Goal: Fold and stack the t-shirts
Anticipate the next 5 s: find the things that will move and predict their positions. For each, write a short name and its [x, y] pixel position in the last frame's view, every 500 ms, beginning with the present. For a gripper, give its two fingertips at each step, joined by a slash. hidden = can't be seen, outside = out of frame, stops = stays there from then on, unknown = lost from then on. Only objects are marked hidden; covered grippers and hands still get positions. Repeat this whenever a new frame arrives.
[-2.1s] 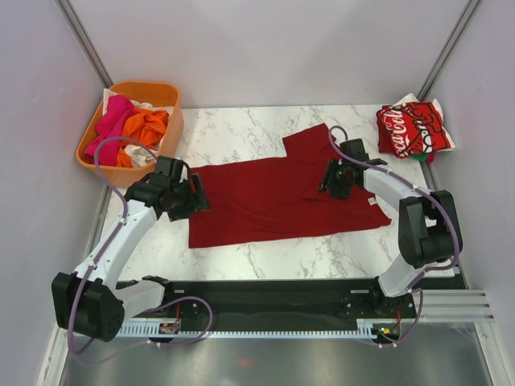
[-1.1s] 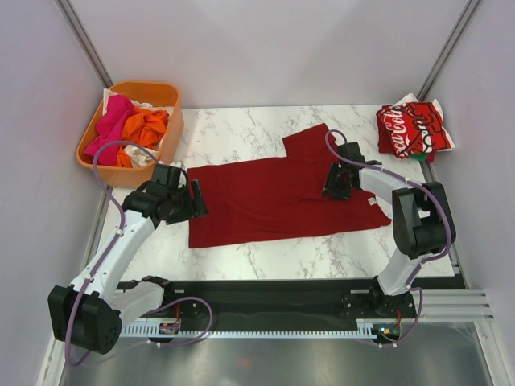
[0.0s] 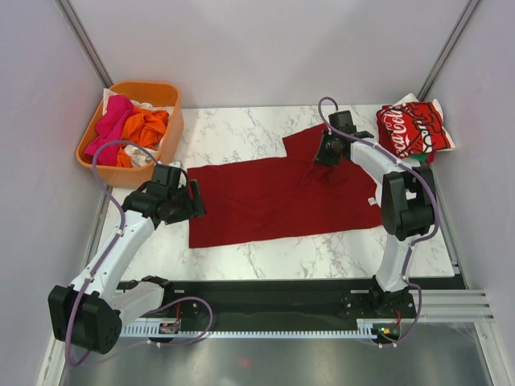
robot's left gripper: [184, 217]/[205, 212] [187, 207]/[209, 201] [190, 172]/[209, 169] [184, 174]/[201, 171] [193, 171]/[194, 171] [194, 183]/[195, 183] [202, 185]/[204, 184] [203, 183]/[204, 182] [202, 182]/[203, 182] [197, 169]/[197, 169] [193, 173]/[193, 173]
robot's right gripper: [314, 161]/[318, 163] [305, 153]/[324, 158] [319, 164]/[341, 169] [322, 170]/[345, 175] [321, 174]/[344, 179] [309, 127]/[330, 131] [314, 127]/[334, 131] [313, 128]/[314, 128] [313, 129]/[313, 129] [317, 117]/[317, 117] [332, 138]/[332, 138]

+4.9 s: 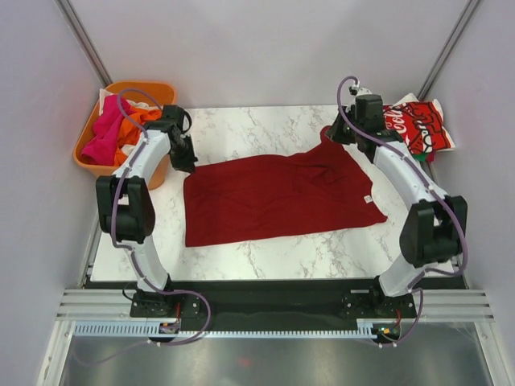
dark red t-shirt: [282, 196] [282, 206] [282, 213] [279, 215] [279, 215] [280, 215] [281, 215] [271, 206] [259, 195] [266, 204] [266, 204]
robot's left gripper: [194, 172]/[194, 172] [190, 185]/[190, 185] [189, 209]/[189, 209] [190, 227]/[190, 227] [174, 228]/[196, 222] [183, 230]/[203, 225] [198, 244]/[211, 241] [215, 249]/[215, 249] [272, 257]/[272, 257] [274, 267]/[298, 269] [256, 249]/[281, 251]
robot's right gripper: [328, 133]/[328, 133] [341, 159]/[341, 159] [352, 192]/[352, 192] [350, 210]/[350, 210] [346, 200]/[369, 212] [340, 208]/[361, 222] [338, 209]/[353, 221] [325, 176]/[325, 176] [270, 134]/[279, 139] [297, 123]/[312, 133] [297, 181]/[317, 189]

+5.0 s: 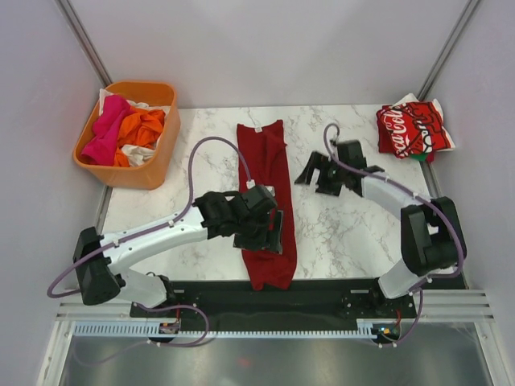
dark red t-shirt: [266, 204] [266, 205] [265, 207] [265, 208] [265, 208] [265, 209] [265, 210] [265, 203] [265, 190] [265, 186] [265, 185]
robot's left gripper: [256, 249]/[280, 251] [246, 264]/[262, 266] [244, 274]/[247, 274] [229, 287]/[250, 286] [231, 288]/[250, 287] [247, 284]/[247, 284] [247, 286]/[247, 286] [248, 269]/[248, 269] [246, 228]/[246, 228] [248, 202]/[248, 202] [232, 180]/[252, 174]
robot's right gripper: [297, 181]/[317, 189] [301, 232]/[315, 237] [293, 251]/[308, 255] [287, 278]/[301, 280] [284, 287]/[294, 288] [280, 286]/[280, 286] [290, 288]/[290, 288] [287, 260]/[287, 260] [291, 209]/[291, 209] [289, 195]/[289, 195] [288, 163]/[310, 165]

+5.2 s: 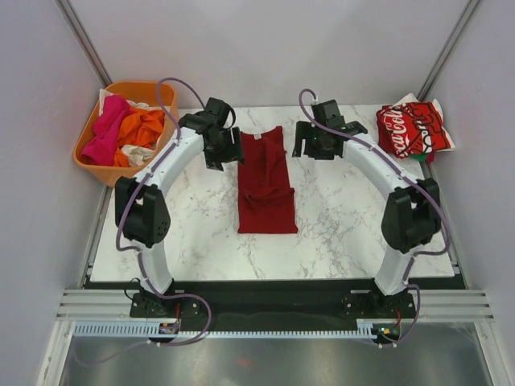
robot's left gripper: [224, 169]/[244, 164] [238, 216]/[248, 215] [241, 221]/[249, 220] [238, 227]/[245, 226] [234, 228]/[246, 226] [224, 221]/[244, 219] [230, 238]/[247, 236] [233, 238]/[248, 235] [240, 235]/[241, 235] [238, 239]/[238, 239] [236, 228]/[236, 228]
robot's right gripper: [294, 155]/[315, 157] [282, 203]/[284, 203] [268, 214]/[270, 214] [262, 207]/[264, 207] [256, 146]/[264, 146] [284, 186]/[304, 183] [286, 233]/[303, 233] [282, 235]/[294, 236] [289, 236]/[290, 236] [293, 241]/[293, 241] [292, 229]/[292, 229]

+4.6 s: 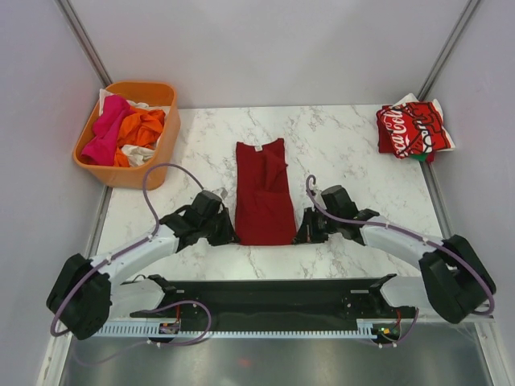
dark red t-shirt: [264, 195] [262, 189] [259, 184] [259, 179] [260, 172] [260, 172] [260, 172] [260, 173] [260, 174] [261, 172] [264, 170]
robot's left gripper: [238, 240]/[238, 240] [238, 217]/[238, 217] [237, 180]/[237, 180] [240, 160]/[240, 160] [241, 146]/[250, 142] [220, 134]/[235, 126] [238, 173]/[242, 171] [240, 190]/[243, 188] [240, 187]/[243, 185] [236, 163]/[239, 161] [212, 200]/[230, 195]
robot's right gripper: [293, 242]/[293, 242] [289, 217]/[289, 217] [285, 179]/[285, 179] [282, 162]/[282, 162] [281, 149]/[293, 155] [290, 128]/[301, 133] [251, 171]/[251, 171] [261, 192]/[261, 192] [269, 191]/[270, 191] [252, 143]/[254, 144] [258, 144]/[264, 148]

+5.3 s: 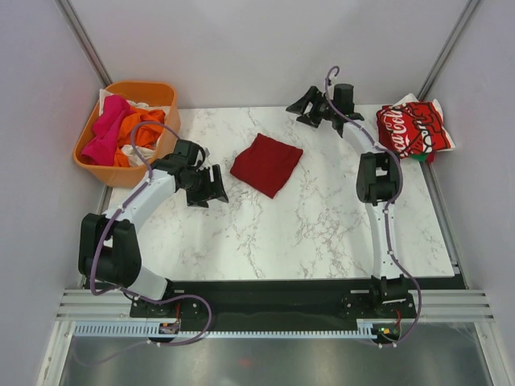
dark red t-shirt: [266, 165] [266, 165] [266, 164] [265, 164] [263, 164] [263, 165] [268, 160] [279, 152] [307, 137] [352, 117] [396, 98]
robot's left gripper: [209, 205]/[227, 200] [222, 162]/[241, 156] [228, 168]/[244, 163] [236, 171]/[241, 169] [237, 176]/[241, 174] [239, 180]/[242, 178] [240, 183]/[245, 180] [248, 199]/[264, 192] [215, 210]/[235, 206] [199, 213]/[220, 212] [196, 215]/[217, 213]
robot's right gripper: [286, 110]/[296, 119] [296, 143]/[310, 152] [297, 184]/[310, 194] [289, 183]/[303, 194] [275, 162]/[287, 177] [277, 161]/[283, 172] [274, 169]/[274, 169] [286, 143]/[286, 143] [314, 129]/[314, 129] [347, 104]/[347, 104] [399, 89]/[399, 89]

